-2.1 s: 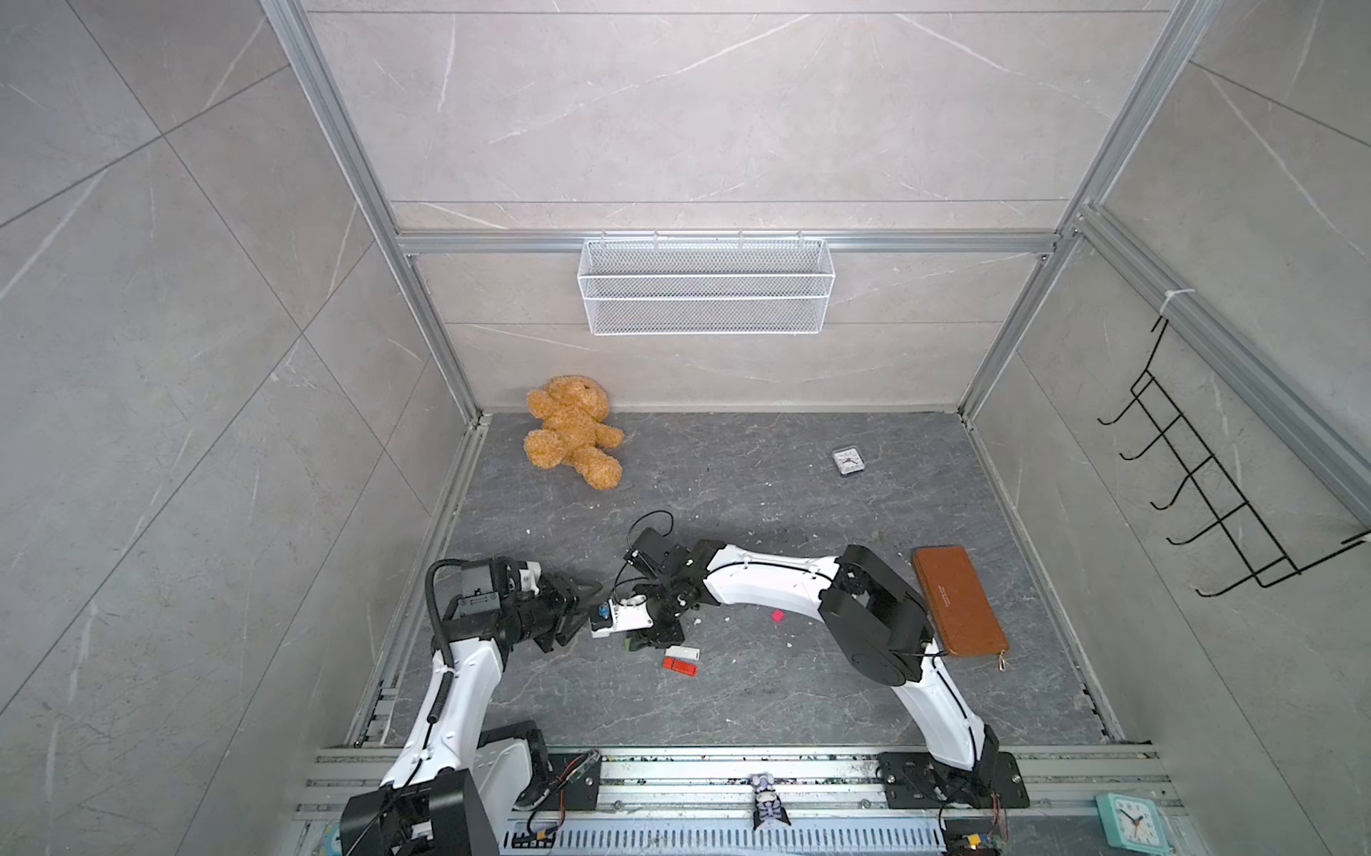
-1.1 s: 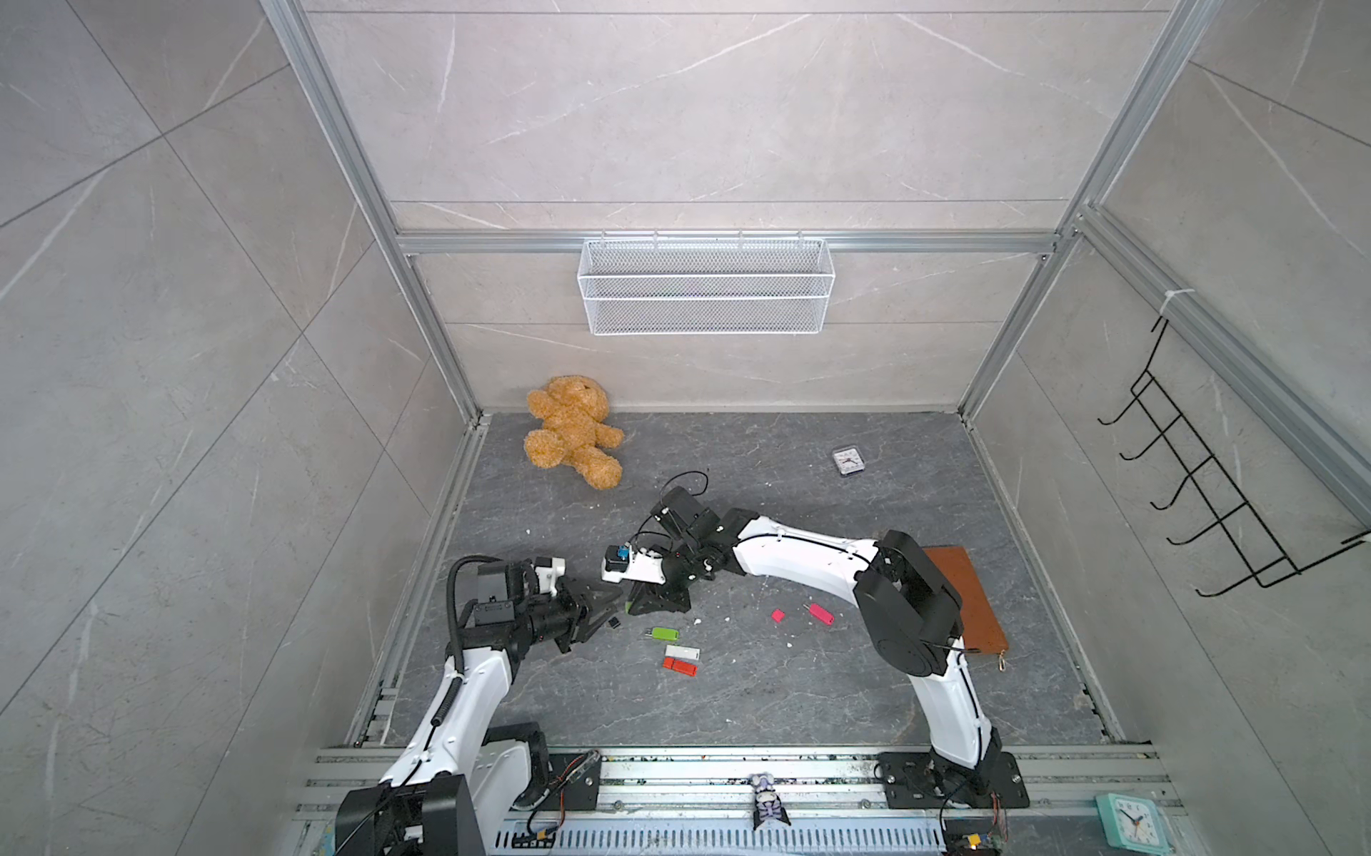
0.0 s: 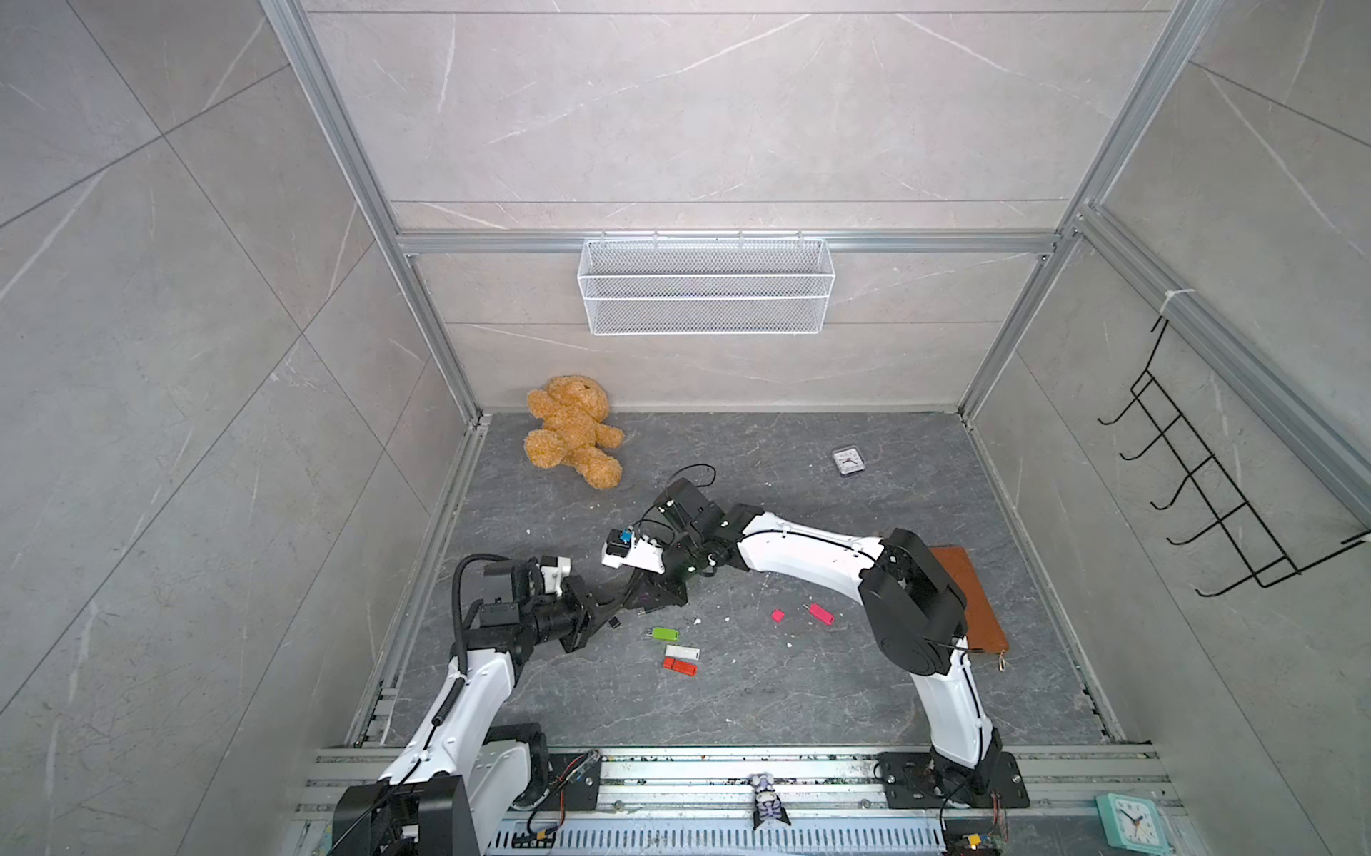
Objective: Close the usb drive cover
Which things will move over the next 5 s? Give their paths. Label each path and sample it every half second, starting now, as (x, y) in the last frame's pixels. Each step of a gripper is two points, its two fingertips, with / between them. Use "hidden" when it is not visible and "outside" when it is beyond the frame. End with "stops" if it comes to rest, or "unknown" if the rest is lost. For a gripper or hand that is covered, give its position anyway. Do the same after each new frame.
robot's right gripper: (626, 606)/(626, 596) (651, 606)/(653, 586) (668, 625)/(672, 604) (664, 638)/(668, 617) (663, 636)/(667, 615) (664, 633)/(667, 618) (665, 634)/(668, 617) (666, 628)/(668, 619) (669, 635)/(670, 626) (656, 622)/(657, 613) (661, 618)/(662, 609)

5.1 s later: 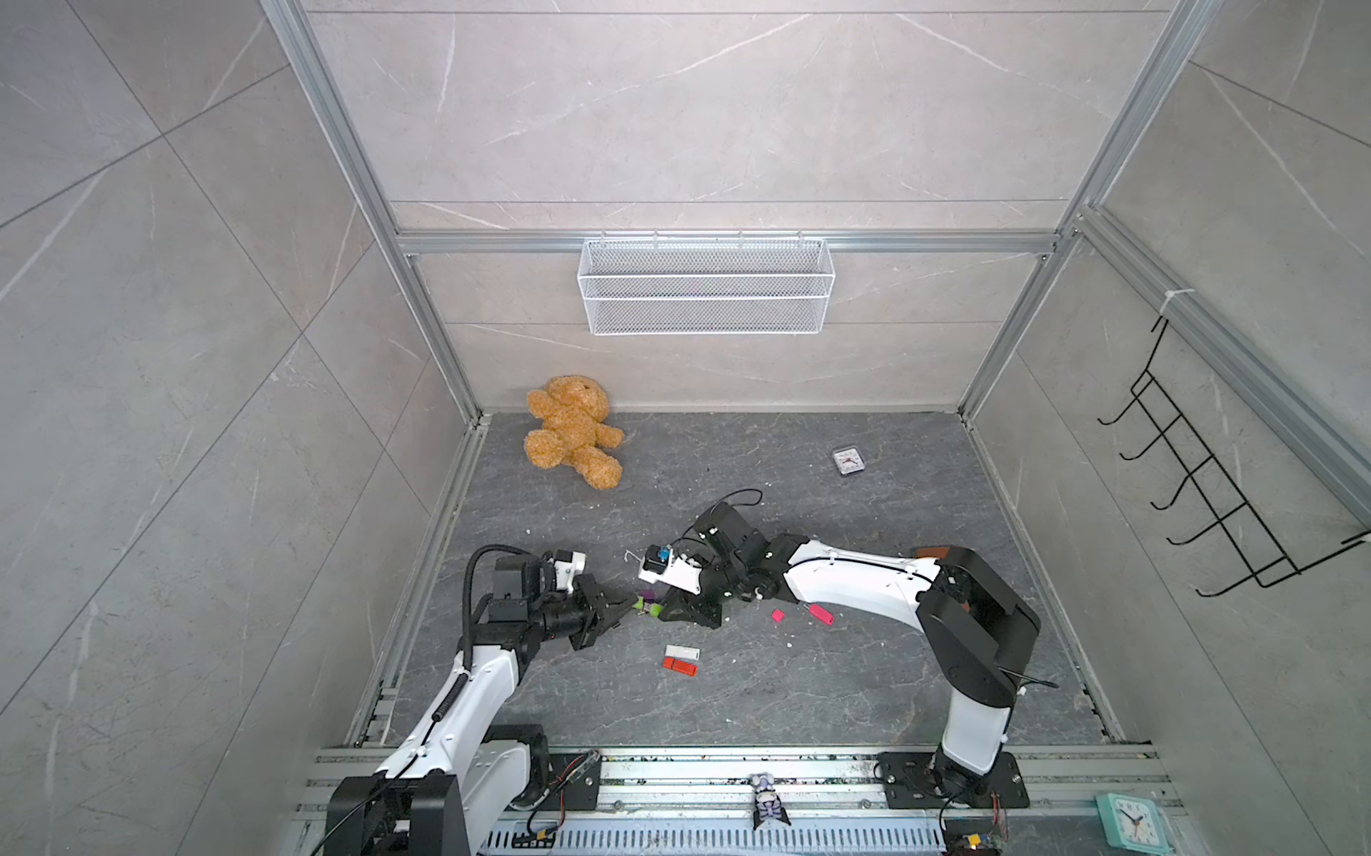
green usb drive: (658, 610) (658, 610) (658, 610) (662, 609) (667, 607) (672, 608) (677, 614) (681, 621) (680, 630) stops
green usb cap: (638, 603) (643, 603) (645, 606) (652, 606) (658, 605) (665, 605) (668, 612) (670, 618) (669, 628) stops
robot's left gripper: (636, 601)/(636, 600) (639, 602)/(640, 601) (644, 603)/(644, 602) (649, 605)/(650, 603) (657, 602)/(658, 601) (659, 602)/(660, 601) (647, 597)/(658, 585) (605, 599)/(618, 584) (600, 611)/(614, 596) (599, 612)/(612, 597) (590, 609)/(600, 591)
robot's right gripper: (661, 617)/(662, 608) (660, 615)/(662, 606) (661, 614)/(662, 605) (664, 613)/(664, 604) (668, 611)/(669, 602) (672, 612)/(672, 603) (676, 620)/(676, 611) (686, 627)/(687, 618) (685, 634)/(686, 625) (686, 639)/(688, 622) (664, 631)/(665, 612)

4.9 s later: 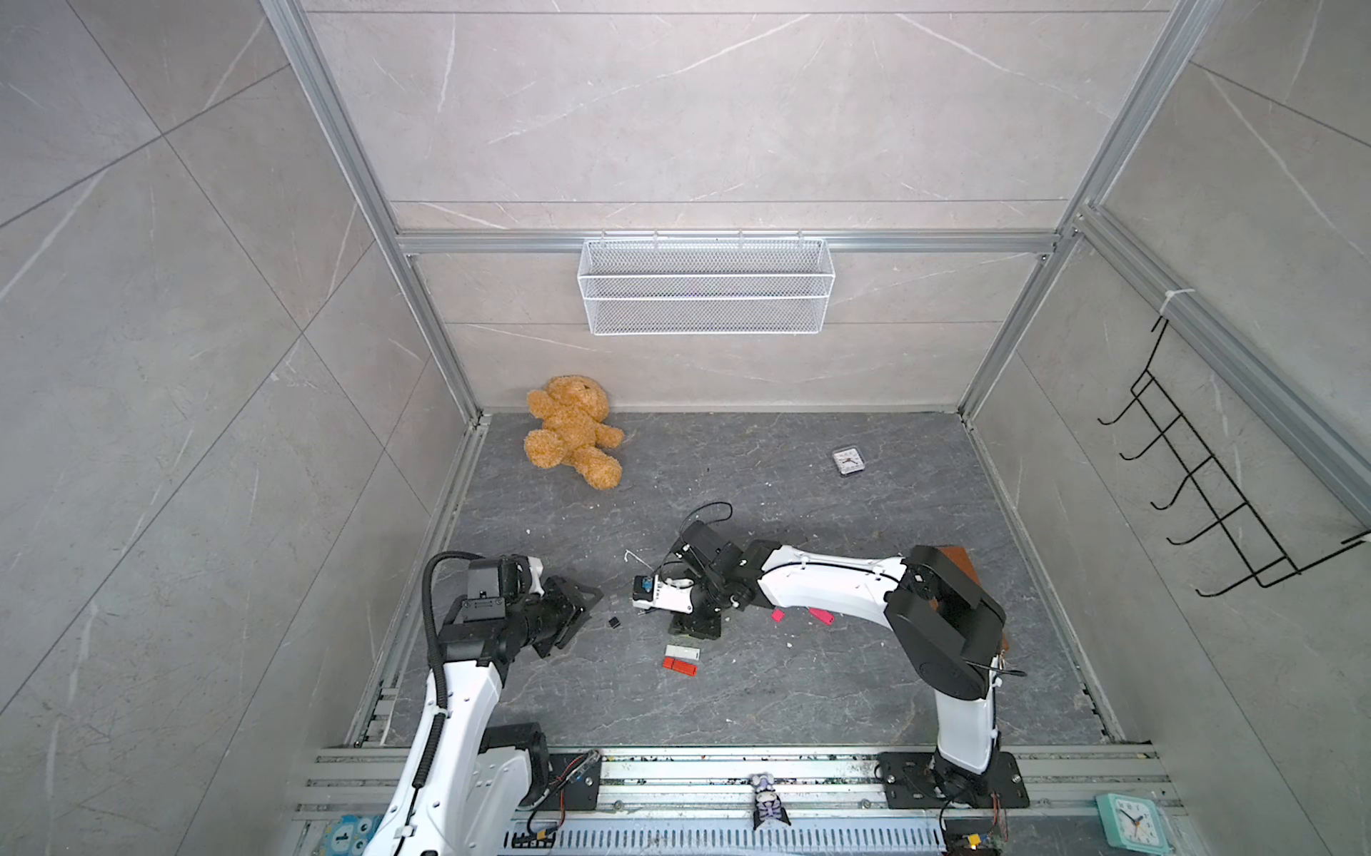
robot's left gripper: (592, 609)/(603, 592) (581, 600)/(589, 581) (571, 590)/(577, 570) (572, 589)/(577, 569) (573, 592)/(578, 572) stops
robot's right gripper: (672, 632)/(673, 613) (626, 619)/(624, 601) (618, 626)/(614, 609) (619, 633)/(614, 617) (617, 629)/(614, 616) (616, 626)/(614, 618) (621, 619)/(620, 612) (623, 611)/(622, 594) (631, 624)/(632, 607) stops

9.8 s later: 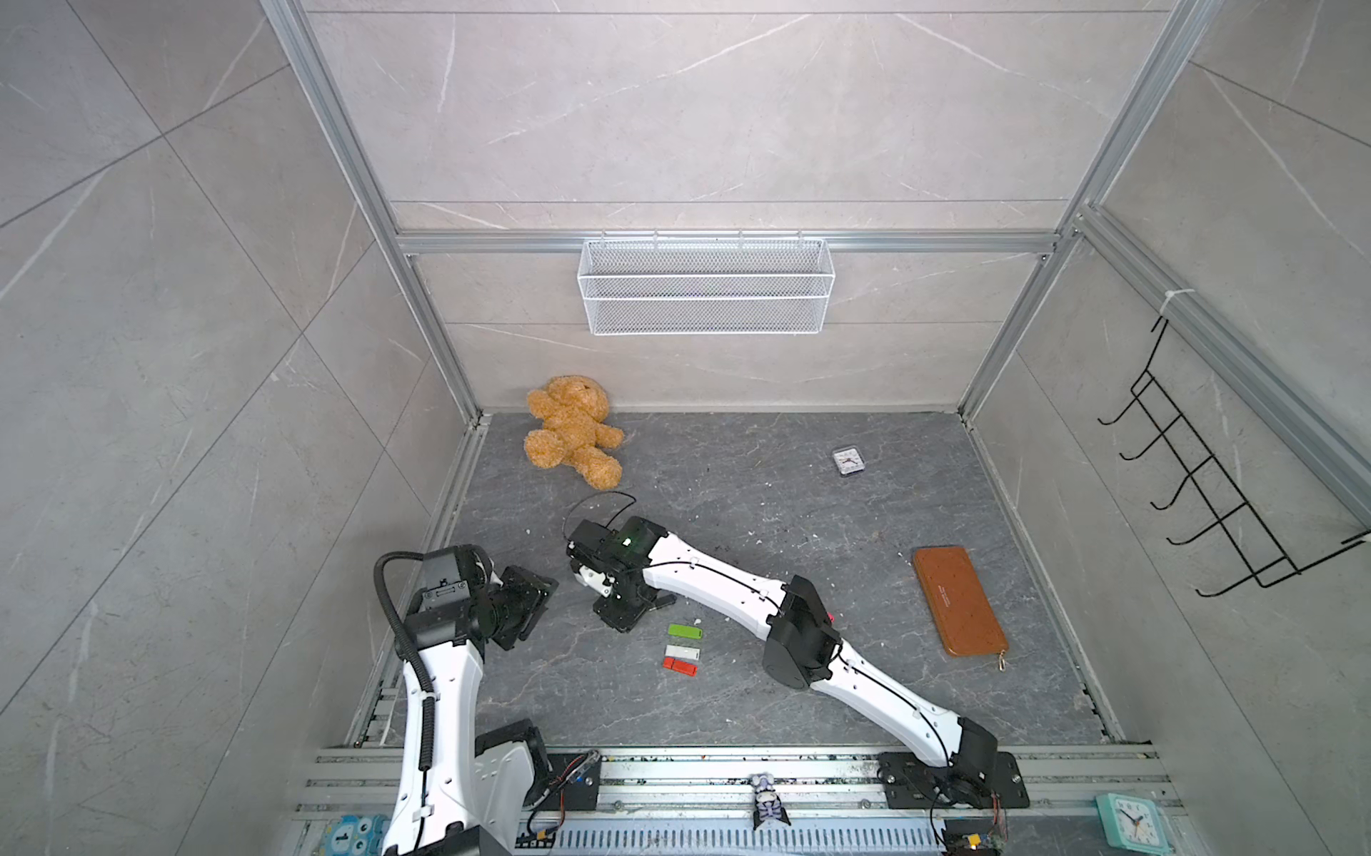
robot's left gripper: (548, 600)/(558, 580) (548, 601)/(559, 581) (557, 610)/(567, 589) (564, 614)/(573, 593) (572, 622)/(579, 601) (575, 627)/(582, 606) (575, 626)/(582, 605) (576, 627)/(583, 606) (578, 629)/(585, 608) (588, 637)/(594, 616) (598, 631)/(604, 612)
robot's right gripper: (620, 626)/(631, 614) (626, 628)/(633, 619) (631, 633)/(635, 625) (639, 634)/(641, 626) (654, 630)/(656, 621) stops

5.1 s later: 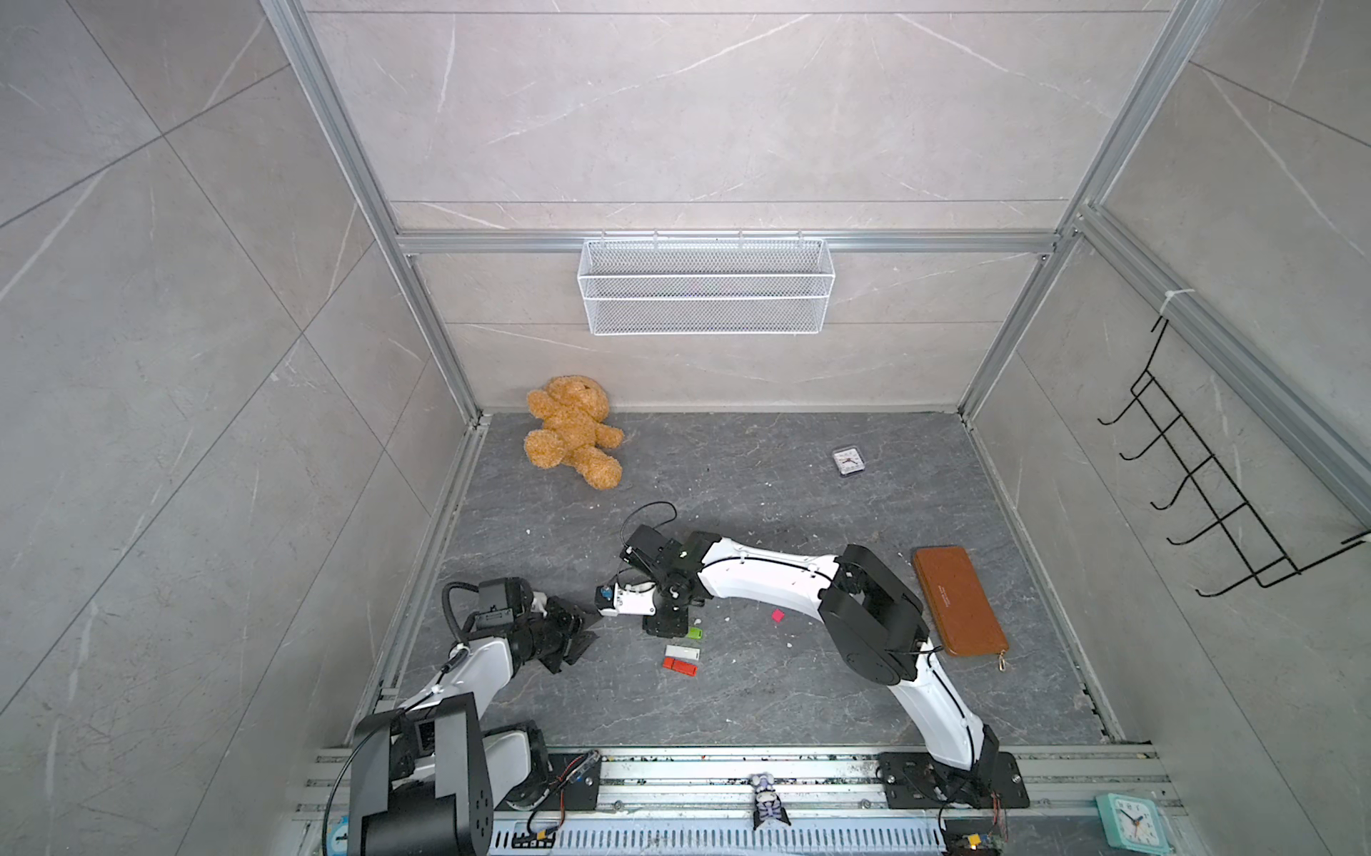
robot's left gripper: (598, 631)/(604, 612) (604, 629)/(610, 610) (623, 625)/(628, 610) (634, 626)/(639, 613) (641, 628)/(646, 615) (643, 625)/(647, 614) (643, 622)/(647, 611) (646, 617)/(650, 606) stops

